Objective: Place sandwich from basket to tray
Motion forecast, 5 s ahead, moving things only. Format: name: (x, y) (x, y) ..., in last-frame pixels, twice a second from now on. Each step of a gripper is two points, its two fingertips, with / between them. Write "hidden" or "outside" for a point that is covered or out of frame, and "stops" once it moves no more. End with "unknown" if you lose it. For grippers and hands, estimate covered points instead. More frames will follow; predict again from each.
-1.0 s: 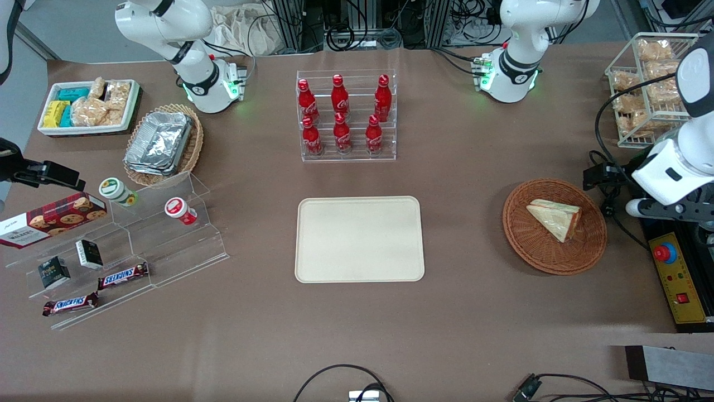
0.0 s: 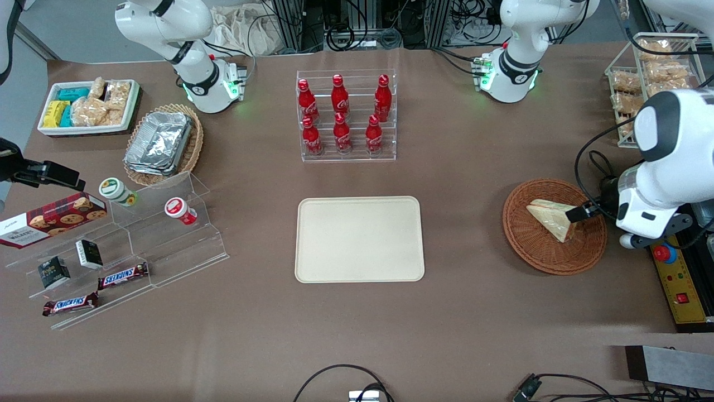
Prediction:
triangular sandwich: (556, 219) (556, 219) (556, 219) (556, 220) (557, 223) (553, 227) (507, 227) (434, 217) (422, 219) hidden hidden
gripper: (570, 216)/(602, 201) (574, 222)/(599, 205) (566, 220)/(588, 200) (557, 224)/(577, 203) (557, 227)/(565, 217) (566, 232)/(571, 227) (510, 230)/(518, 227) (430, 221)/(438, 220) (411, 230)/(418, 229) (403, 236)/(419, 235) (403, 248)/(434, 244)

